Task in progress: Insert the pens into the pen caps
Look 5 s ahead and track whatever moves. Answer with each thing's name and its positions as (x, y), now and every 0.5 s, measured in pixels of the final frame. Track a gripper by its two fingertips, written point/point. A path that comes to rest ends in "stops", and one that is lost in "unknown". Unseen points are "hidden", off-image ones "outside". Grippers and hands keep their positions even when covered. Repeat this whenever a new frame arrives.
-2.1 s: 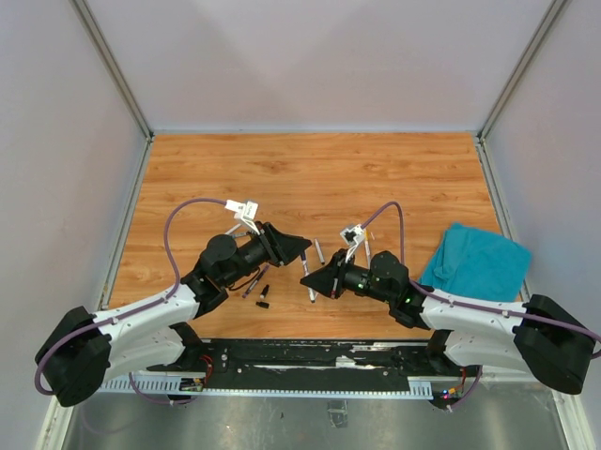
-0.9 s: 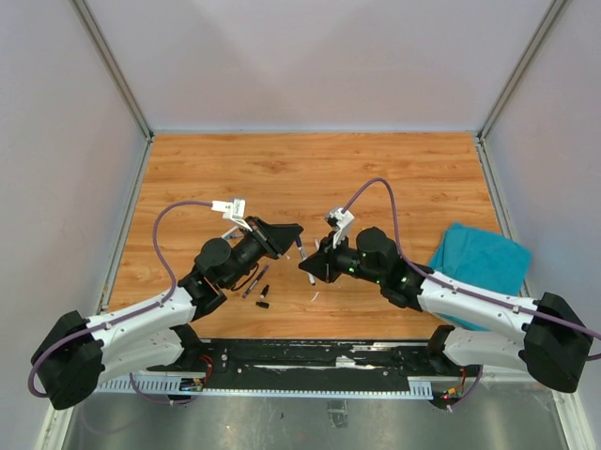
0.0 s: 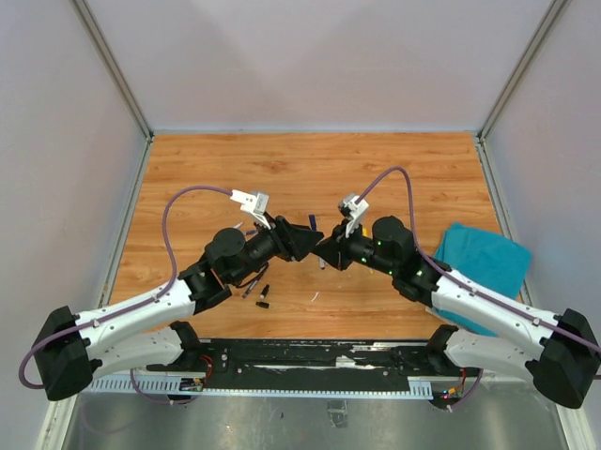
white marker with blue cap: (317, 241) (344, 265) (358, 252) (361, 252) (359, 251) stops
robot's left gripper: (310, 228)/(322, 232) (292, 220)/(312, 225) (250, 222)/(274, 222) (228, 225)/(254, 227) (227, 228)/(253, 230) stops
robot's right gripper: (312, 248)/(314, 246) (341, 271)/(343, 270) (357, 258)/(359, 257) (359, 257)/(362, 257) (359, 257)/(361, 257) (356, 257)/(359, 256) (356, 257)/(361, 256) (355, 256)/(359, 256) (354, 257)/(358, 256) (352, 253)/(360, 252) (358, 239)/(371, 236)

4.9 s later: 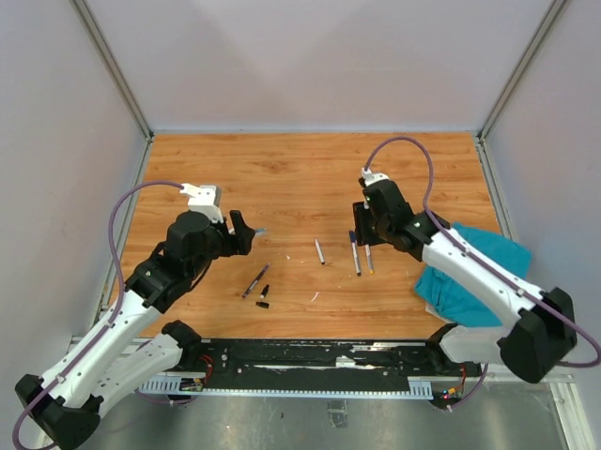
blue gel pen: (243, 234) (243, 234) hidden (243, 234) (243, 234) (243, 234) (243, 234) (254, 247) (265, 263) (268, 267) (268, 267)
light grey pen: (232, 230) hidden hidden (232, 230) (232, 230) (232, 230) (232, 230) (253, 239) (278, 250) (284, 253) (284, 253)
clear pen cap: (261, 232) (261, 232) (261, 232) (261, 232) (261, 232) (261, 232) (261, 232) (270, 243) (282, 258) stops
robot's left gripper: (227, 229)/(253, 230) (237, 242)/(262, 242) (233, 234)/(258, 233) (225, 226)/(247, 225) (224, 221)/(241, 220) (226, 226)/(239, 226) (233, 226)/(239, 226) (259, 232)/(264, 233) (288, 246)/(293, 247) (286, 246)/(300, 250) (275, 242)/(293, 248)
robot's right gripper: (356, 235)/(369, 233) (362, 263)/(377, 257) (361, 273)/(375, 266) (359, 279)/(372, 272) (357, 284)/(370, 277) (356, 287)/(368, 280) stops

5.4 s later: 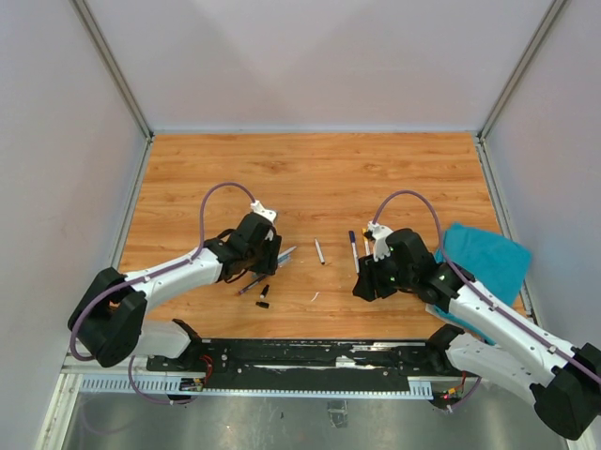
robot's left gripper: (261, 261)/(276, 265) (258, 268)/(269, 271) (258, 266)/(272, 270) (265, 252)/(277, 255) (266, 258)/(274, 260) (269, 257)/(276, 259) (273, 256)/(277, 258) (276, 249)/(280, 251) (275, 245)/(282, 248) (271, 257)/(277, 260) (276, 255)/(278, 256)

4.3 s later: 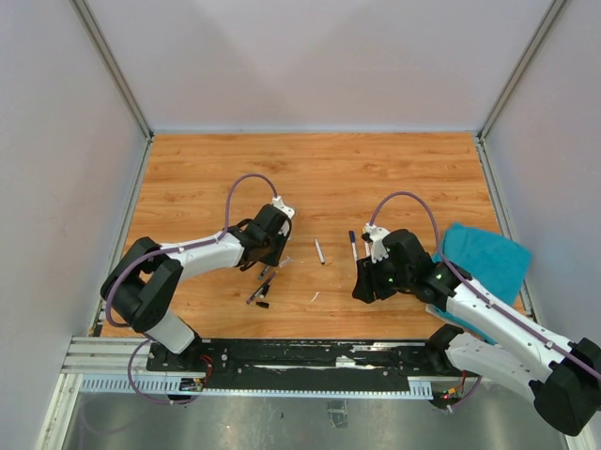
blue gel pen: (269, 265) (269, 265) (273, 266) (283, 256) (299, 250) (308, 251) (313, 248) (313, 246) (315, 244) (314, 245) (310, 245)
robot's left gripper: (271, 255)/(278, 258) (274, 256)/(278, 257) (278, 256)/(280, 257) (284, 248)/(286, 249) (305, 238)/(306, 239) (312, 238)/(313, 239) (313, 238)/(314, 238) (312, 237)/(313, 237) (308, 243)/(317, 245) (313, 251)/(320, 252) (318, 253)/(320, 254)
robot's right gripper: (353, 294)/(366, 288) (354, 294)/(366, 288) (353, 294)/(366, 288) (354, 293)/(367, 287) (336, 275)/(348, 269) (313, 265)/(323, 260) (307, 261)/(311, 259) (305, 266)/(307, 265) stops

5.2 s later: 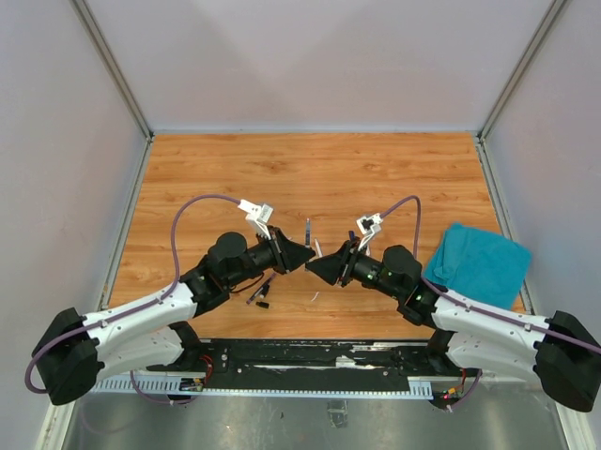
blue gel pen: (307, 245) (284, 222) (232, 216) (202, 215) (183, 215) (183, 217) (180, 220) (180, 220) (182, 221) (186, 220) (200, 220)
robot's left gripper: (313, 251)/(314, 252) (287, 228)/(289, 228) (235, 219)/(237, 219) (195, 206)/(198, 206) (188, 212)/(191, 212) (188, 214)/(191, 215) (186, 219)/(189, 219) (186, 219)/(189, 219) (188, 220)/(191, 220) (190, 220)/(193, 220) (205, 220)/(208, 220)
robot's right gripper: (307, 264)/(312, 261) (321, 265)/(339, 256) (301, 253)/(323, 243) (250, 250)/(271, 238) (216, 253)/(239, 239) (205, 255)/(228, 241) (209, 258)/(230, 244) (210, 257)/(227, 247) (213, 256)/(223, 249) (220, 265)/(230, 257) (270, 278)/(276, 266)

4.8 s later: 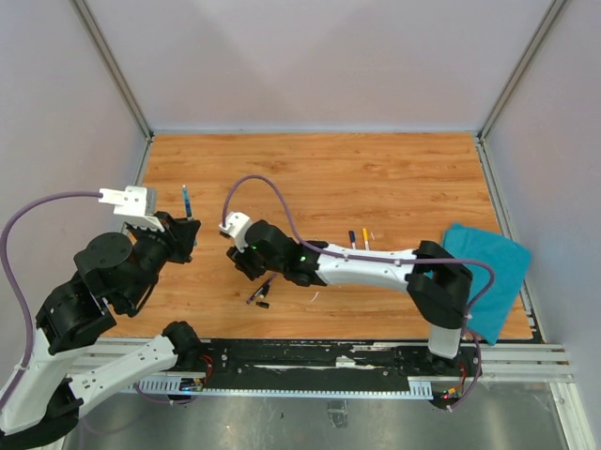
blue gel pen: (190, 219) (214, 220) (221, 218) (232, 222) (249, 229) (244, 232) stops
clear pen cap: hidden hidden hidden hidden (302, 305) (302, 305) (302, 305) (302, 305) (302, 305) (307, 308) (316, 312)
robot's left gripper: (196, 219)/(199, 219) (222, 221)/(224, 221) (226, 220)/(228, 221) (236, 224)/(239, 224) (251, 235)/(254, 236) (247, 237)/(249, 238) stops
robot's right gripper: (238, 264)/(246, 254) (301, 301)/(304, 289) (301, 313)/(303, 296) (300, 292)/(318, 274) (302, 297)/(326, 297) (294, 295)/(319, 300) (290, 295)/(312, 301) (295, 300)/(308, 304) (299, 302)/(303, 303) (313, 311)/(317, 310) (313, 313)/(321, 310)

